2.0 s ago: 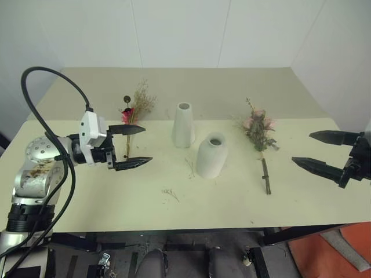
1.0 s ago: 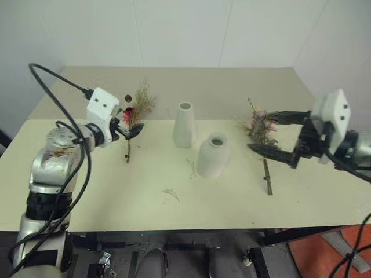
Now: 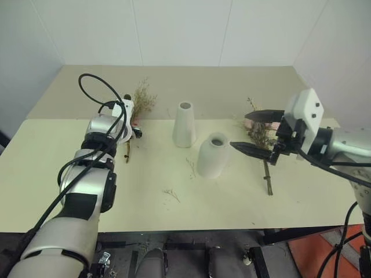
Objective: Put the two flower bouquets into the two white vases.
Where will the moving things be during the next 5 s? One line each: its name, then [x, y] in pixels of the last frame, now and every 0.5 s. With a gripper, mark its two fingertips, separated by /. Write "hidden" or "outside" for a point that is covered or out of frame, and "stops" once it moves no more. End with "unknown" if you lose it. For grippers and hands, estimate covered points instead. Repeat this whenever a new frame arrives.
red dried flower bouquet: [136, 115] [140, 116] [129, 68] [119, 20] [146, 25] [165, 32] [172, 44] [188, 53] [190, 63] [191, 69] [190, 69]
left gripper: [119, 131]/[137, 132] [128, 131]/[132, 132] [128, 78]/[132, 78] [129, 25]/[132, 23] [156, 30]/[159, 28] [174, 45]/[177, 43] [180, 58]/[183, 57] [191, 73]/[194, 74] [184, 82]/[195, 92] [169, 99]/[185, 114] [155, 120]/[163, 147]
right gripper: [230, 143]/[244, 116] [232, 144]/[247, 118] [235, 147]/[253, 122] [239, 151]/[259, 126] [243, 156]/[266, 133] [247, 154]/[270, 131] [248, 152]/[271, 130] [249, 153]/[272, 131] [244, 154]/[267, 132] [246, 152]/[268, 133] [258, 147]/[278, 135]

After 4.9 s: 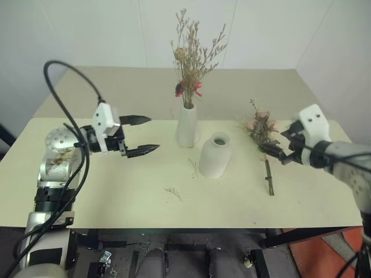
pink rose bouquet: [264, 139] [261, 138] [259, 138] [275, 115] [339, 42] [281, 42] [268, 52] [248, 69] [244, 87] [222, 100] [207, 104]
left gripper: [152, 119]/[160, 145] [168, 124]/[173, 152] [173, 126]/[176, 154] [172, 127]/[176, 155] [170, 123]/[173, 151] [165, 122]/[168, 149] [161, 123]/[165, 151] [160, 119]/[165, 147] [160, 117]/[165, 146] [158, 117]/[163, 145] [140, 122]/[147, 149]
right gripper: [259, 145]/[281, 133] [253, 152]/[267, 141] [255, 153]/[260, 149] [272, 131]/[274, 129] [314, 61]/[317, 60] [254, 70]/[258, 69] [238, 90]/[242, 88] [218, 106]/[233, 105] [206, 123]/[230, 118] [221, 143]/[246, 131] [290, 153]/[317, 136]

